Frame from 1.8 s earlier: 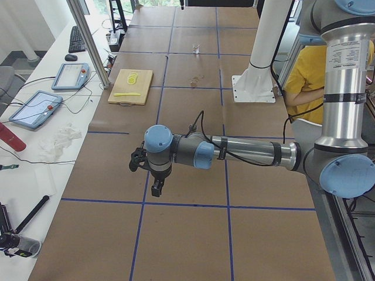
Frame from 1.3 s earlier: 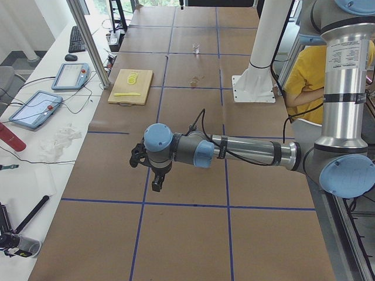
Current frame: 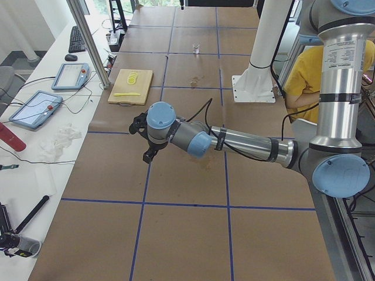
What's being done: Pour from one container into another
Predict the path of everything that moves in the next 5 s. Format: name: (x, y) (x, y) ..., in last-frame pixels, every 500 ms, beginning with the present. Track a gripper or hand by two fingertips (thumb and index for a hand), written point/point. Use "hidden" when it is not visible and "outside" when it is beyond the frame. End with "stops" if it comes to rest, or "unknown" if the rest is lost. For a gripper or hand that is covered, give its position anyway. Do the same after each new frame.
person's left hand: outside outside outside outside (338, 70)/(345, 67) (339, 71)/(345, 68) (340, 72)/(345, 70) (340, 74)/(346, 71) (322, 88)/(325, 89) (303, 102)/(304, 107) (290, 111)/(290, 119)
robot's left gripper: (150, 160)/(163, 144) (151, 146)/(165, 132) (155, 136)/(167, 123) (168, 132)/(177, 118) (181, 130)/(186, 116) (190, 133)/(194, 118) (197, 134)/(201, 120) (199, 136)/(203, 123) (199, 137)/(202, 124) (198, 138)/(201, 126) (195, 140)/(198, 127)

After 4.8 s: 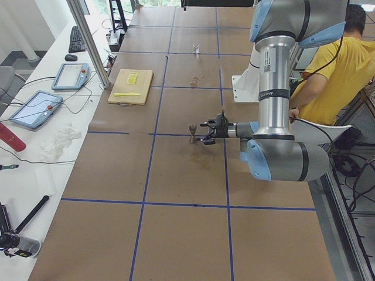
metal jigger: (193, 133) (193, 133) (193, 133) (193, 133) (193, 133) (191, 131) (190, 128) (189, 121) (190, 118) (190, 116) (190, 115)
robot's left gripper: (197, 139)/(200, 126) (192, 142)/(195, 129) (190, 144)/(193, 131) (189, 140)/(191, 129) (188, 140)/(191, 130) (187, 136)/(188, 134) (185, 131)/(186, 128) (184, 124)/(186, 122) (185, 122)/(187, 120) (185, 120)/(187, 118) (185, 117)/(186, 115)
robot's right gripper: (186, 13)/(184, 10) (185, 12)/(183, 9) (185, 12)/(182, 9) (185, 12)/(182, 9) (185, 12)/(182, 9) (185, 12)/(182, 9) (184, 12)/(181, 9) (182, 12)/(178, 9) (184, 24)/(180, 20) (190, 33)/(189, 28) (197, 41)/(197, 36)

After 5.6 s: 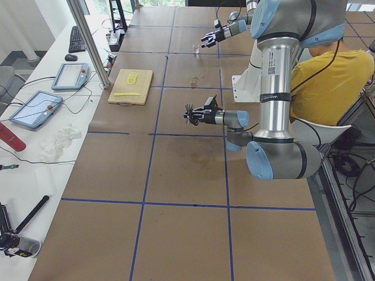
robot's right gripper: (202, 48)/(201, 42) (201, 48)/(201, 42) (200, 50)/(201, 43) (200, 51)/(201, 44) (200, 51)/(200, 45) (197, 52)/(198, 45) (195, 52)/(197, 45) (195, 53)/(196, 46) stops

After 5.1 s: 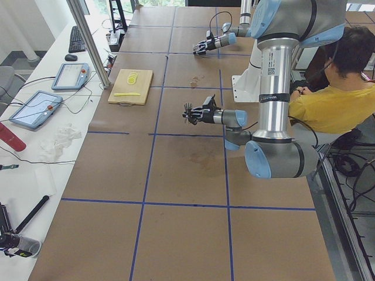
metal jigger: (188, 112) (188, 105) (189, 98) (188, 91) (186, 84) (184, 76) (184, 71) (184, 69) stops
small clear glass cup: (196, 49) (195, 49) (194, 49) (193, 48) (192, 47) (191, 47) (190, 46) (186, 45) stops
robot's left gripper: (183, 116)/(184, 113) (183, 116)/(185, 114) (184, 109)/(186, 107) (182, 92)/(184, 90) (174, 82)/(176, 80) (177, 78)/(179, 77) (182, 74)/(184, 73) (182, 71)/(185, 70) stops
robot's right gripper: (194, 55)/(195, 49) (193, 55)/(193, 51) (192, 55)/(191, 51) (191, 54)/(191, 50) (191, 54)/(190, 50) (192, 51)/(190, 47) (187, 52)/(186, 47) (183, 50)/(181, 44) stops

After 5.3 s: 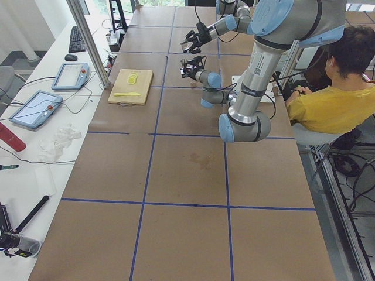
person's left hand: (301, 90)/(308, 88) (301, 90)/(308, 88) (301, 90)/(308, 88) (300, 90)/(307, 88) (298, 90)/(304, 88) (296, 91)/(301, 88) stops

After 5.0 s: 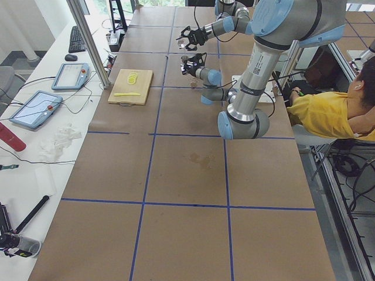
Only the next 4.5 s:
metal jigger: (185, 64) (185, 64) (185, 64) (185, 64) (185, 63) (184, 67) (182, 80) (179, 93) (180, 109) (181, 128)
robot's left gripper: (182, 67)/(184, 66) (182, 67)/(184, 66) (182, 67)/(184, 66) (182, 67)/(184, 66) (182, 67)/(185, 66) (182, 66)/(184, 65) (179, 73)/(181, 71) (173, 91)/(175, 89) (172, 119)/(173, 117) (175, 132)/(177, 129)
robot's right gripper: (180, 48)/(177, 41) (179, 48)/(176, 40) (179, 48)/(176, 40) (180, 48)/(177, 41) (180, 49)/(178, 41) (181, 50)/(180, 44) (184, 50)/(183, 46) stops

